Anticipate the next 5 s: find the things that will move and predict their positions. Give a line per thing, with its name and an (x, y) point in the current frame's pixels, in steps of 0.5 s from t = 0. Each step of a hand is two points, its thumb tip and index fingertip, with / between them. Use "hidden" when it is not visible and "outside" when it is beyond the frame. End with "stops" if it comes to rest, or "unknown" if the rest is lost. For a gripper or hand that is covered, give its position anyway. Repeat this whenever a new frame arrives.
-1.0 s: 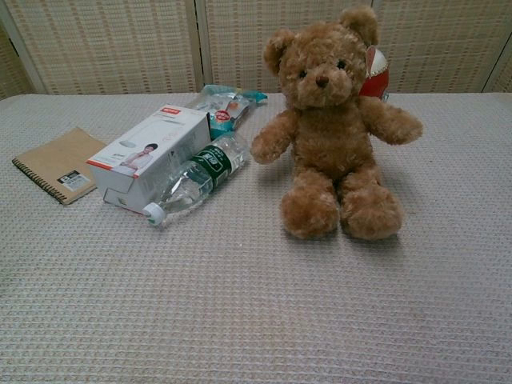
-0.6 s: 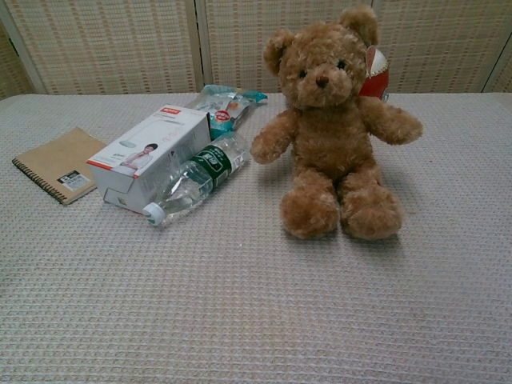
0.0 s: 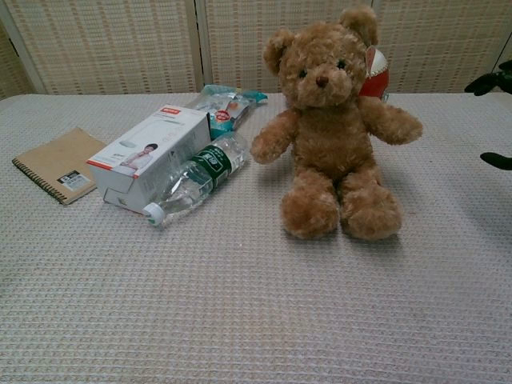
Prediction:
robot hand: (482, 156)/(466, 90) (407, 158)/(392, 101) (396, 148)/(382, 99) (392, 150)/(385, 102) (400, 145)/(394, 108) (405, 154)/(398, 118) (405, 148)/(397, 113) (408, 146)/(400, 112) (413, 140)/(406, 106) (433, 154)/(423, 98) (465, 157)/(450, 70)

